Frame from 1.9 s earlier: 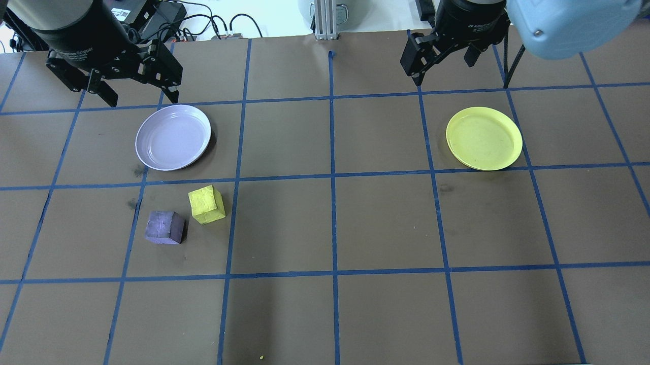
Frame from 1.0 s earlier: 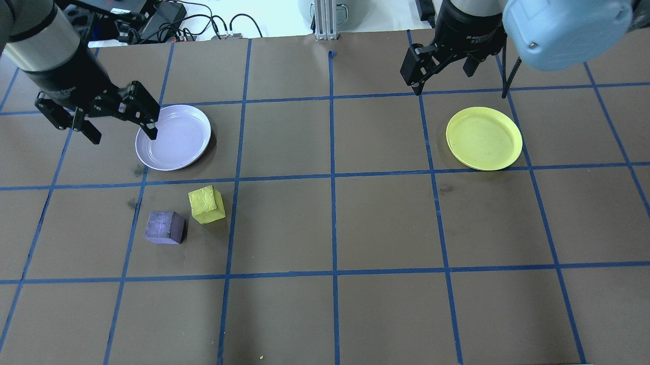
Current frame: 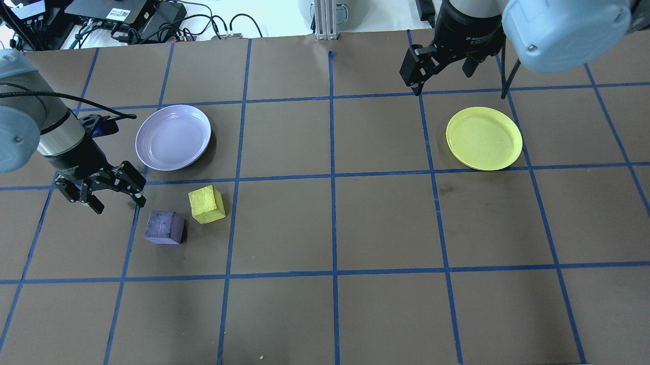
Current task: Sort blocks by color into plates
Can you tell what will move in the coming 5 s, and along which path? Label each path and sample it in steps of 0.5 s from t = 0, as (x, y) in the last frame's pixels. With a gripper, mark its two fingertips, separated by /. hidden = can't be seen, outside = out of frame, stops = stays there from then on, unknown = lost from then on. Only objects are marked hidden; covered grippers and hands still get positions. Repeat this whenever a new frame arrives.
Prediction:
purple block: (165, 227) (165, 227) (165, 227) (165, 227) (165, 227) (164, 227) (164, 228) (159, 227) (127, 173) (125, 125) (143, 122)
robot's left gripper: (101, 210)/(140, 205) (116, 223)/(154, 217) (135, 224)/(172, 221) (145, 222)/(179, 222) (144, 222)/(177, 223) (153, 225)/(169, 226) (158, 225)/(166, 226) (156, 224)/(159, 224) (125, 171)/(128, 171) (122, 119)/(125, 119) (144, 115)/(148, 115)
robot's right gripper: (417, 91)/(465, 74) (417, 92)/(465, 76) (416, 92)/(464, 76) (414, 91)/(462, 75) (413, 82)/(462, 66) (417, 69)/(467, 52) stops

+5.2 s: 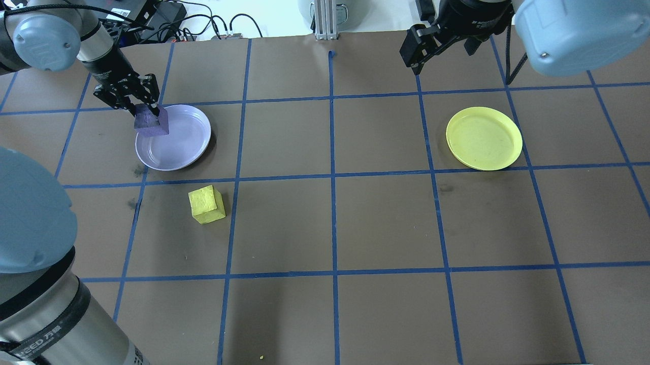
purple block: (151, 121) (158, 132) (164, 140) (167, 141) (167, 141) (167, 141) hidden hidden hidden hidden hidden
robot's left gripper: (147, 116)/(151, 115) (148, 129)/(164, 127) (141, 136)/(174, 131) (143, 130)/(177, 125) (152, 155)/(189, 145) (164, 187)/(201, 174) (187, 189)/(223, 179) (186, 191)/(221, 186) (184, 191)/(219, 184) (187, 202)/(222, 193) (207, 207)/(209, 207)
robot's right gripper: (416, 69)/(467, 52) (415, 70)/(465, 53) (415, 73)/(465, 56) (414, 71)/(463, 54) (413, 71)/(463, 54) (415, 78)/(465, 61) (418, 87)/(468, 70) (418, 93)/(467, 77) stops

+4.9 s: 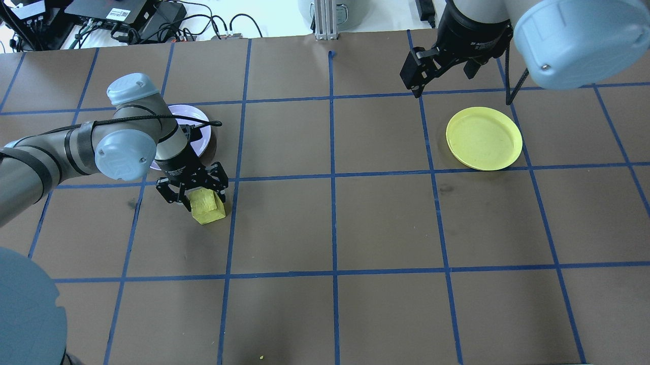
yellow block: (207, 204) (208, 204) (261, 194) (329, 191) (366, 207) (376, 213) (378, 207) stops
robot's left gripper: (205, 208)/(212, 206) (206, 206)/(208, 206) (259, 196)/(261, 196) (326, 192)/(330, 192) (367, 210)/(371, 210) (360, 213)/(394, 213) (362, 206)/(401, 205) (354, 189)/(395, 187) (281, 151)/(322, 148) (177, 118)/(226, 113) (142, 102)/(198, 97)
robot's right gripper: (417, 92)/(466, 75) (416, 92)/(466, 75) (420, 91)/(470, 74) (443, 85)/(494, 71) (459, 88)/(509, 74) (462, 90)/(512, 76) (462, 95)/(512, 81) (460, 104)/(509, 91) (456, 111)/(507, 104) (432, 124)/(482, 125) (387, 154)/(435, 157)

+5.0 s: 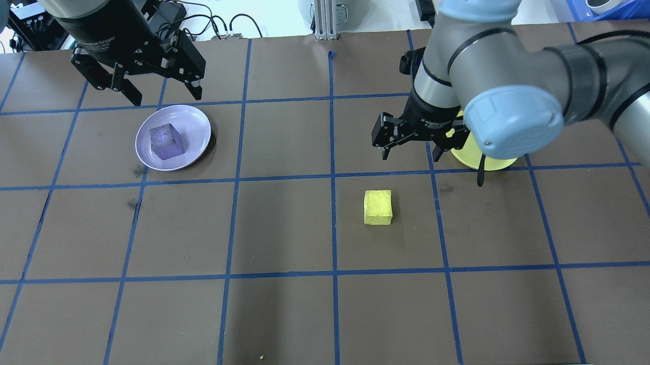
yellow block: (378, 207) (378, 207) (378, 207) (378, 207) (378, 207) (378, 203) (399, 173) (445, 132) (491, 124) (488, 129) (486, 129)
robot's left gripper: (142, 102)/(198, 97) (136, 90)/(194, 86) (131, 78)/(190, 73) (130, 75)/(189, 70) (132, 78)/(191, 74) (131, 92)/(191, 88) stops
robot's right gripper: (387, 154)/(435, 157) (360, 188)/(403, 193) (353, 203)/(392, 206) (358, 204)/(397, 203) (371, 212)/(383, 211) (377, 213)/(377, 213) (385, 177)/(385, 177) (453, 131)/(453, 131) (487, 130)/(495, 128) (473, 130)/(509, 123) (479, 120)/(518, 113)

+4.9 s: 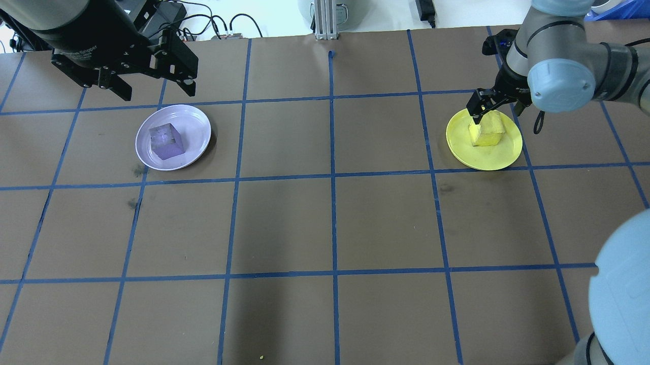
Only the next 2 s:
robot's right gripper: (477, 122)/(515, 115) (481, 113)/(527, 108) (445, 124)/(499, 121) (438, 126)/(493, 123) (440, 127)/(496, 124)

